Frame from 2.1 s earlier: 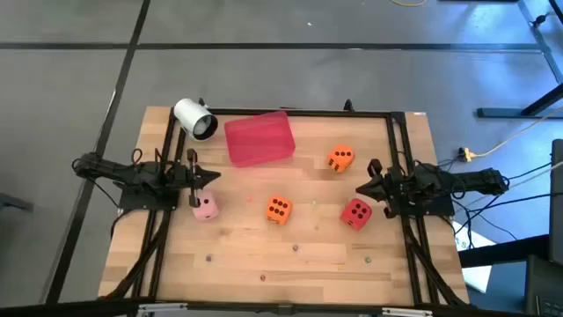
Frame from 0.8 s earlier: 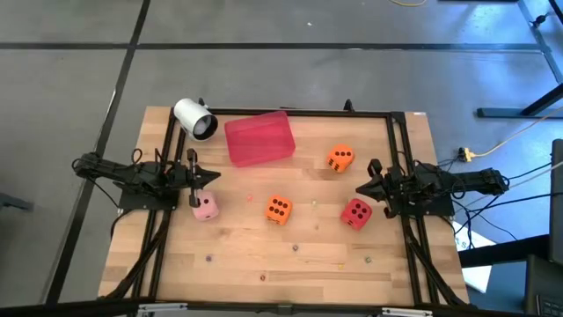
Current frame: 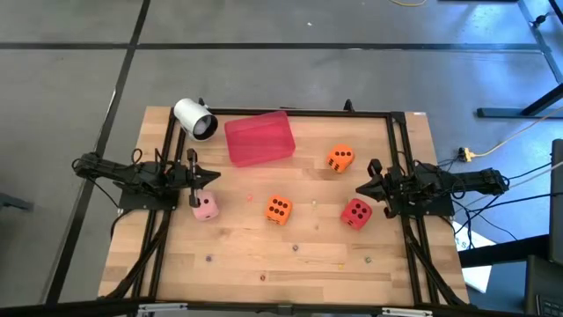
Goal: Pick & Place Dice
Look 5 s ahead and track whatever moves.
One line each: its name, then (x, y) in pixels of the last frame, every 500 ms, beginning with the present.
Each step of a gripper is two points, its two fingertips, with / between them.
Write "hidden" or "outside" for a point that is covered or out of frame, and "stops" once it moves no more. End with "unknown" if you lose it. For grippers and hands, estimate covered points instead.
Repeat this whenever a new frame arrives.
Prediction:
robot's left gripper: (222, 178)/(222, 178) (222, 178)/(222, 178) (222, 177)/(222, 177) (221, 178)/(221, 179) (216, 168)/(216, 171) (223, 155)/(226, 171) (227, 155)/(232, 178) (212, 179)/(219, 199) (198, 184)/(204, 204) (199, 190)/(203, 209) (199, 190)/(205, 208)
robot's right gripper: (356, 191)/(356, 190) (356, 191)/(356, 190) (357, 190)/(356, 189) (359, 163)/(359, 162) (359, 161)/(360, 157) (371, 146)/(378, 136) (371, 145)/(383, 130) stops

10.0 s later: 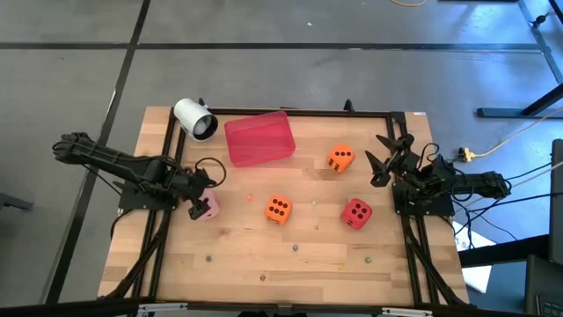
robot's left gripper: (203, 194)/(208, 212) (203, 190)/(208, 208) (203, 193)/(206, 212) (207, 200)/(194, 218) (209, 197)/(195, 213) (210, 197)/(196, 212) (211, 195)/(197, 211) (212, 195)/(198, 211) (213, 192)/(200, 208) (214, 189)/(202, 205) (219, 190)/(208, 208)

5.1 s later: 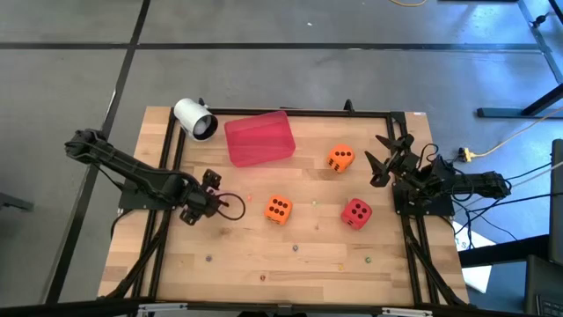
robot's left gripper: (219, 191)/(208, 208) (217, 198)/(204, 215) (219, 191)/(211, 210) (209, 187)/(205, 208) (209, 183)/(207, 204) (208, 183)/(209, 203) (205, 185)/(208, 204) (207, 182)/(214, 201) (201, 185)/(213, 199) stops
robot's right gripper: (366, 151)/(376, 136) (366, 151)/(376, 136) (363, 156)/(372, 140) (350, 164)/(357, 148) (322, 171)/(328, 155) (273, 189)/(275, 171) (240, 200)/(240, 179) (244, 191)/(245, 170) (270, 172)/(274, 150) (274, 169)/(279, 148) (291, 166)/(297, 143)

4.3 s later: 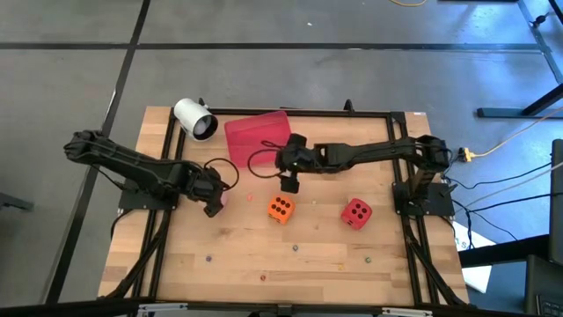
robot's right gripper: (277, 173)/(281, 152) (283, 164)/(288, 142) (289, 172)/(293, 150) stops

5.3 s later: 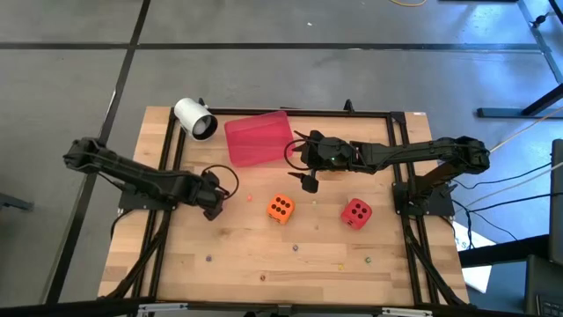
pink die: (212, 198) hidden hidden hidden hidden hidden hidden (244, 137) stops
robot's left gripper: (202, 191)/(215, 208) (205, 190)/(217, 208) (206, 188)/(218, 206) (205, 191)/(218, 206) (206, 190)/(218, 204) (215, 181)/(228, 196) (234, 144)/(245, 161) (235, 125)/(244, 141) stops

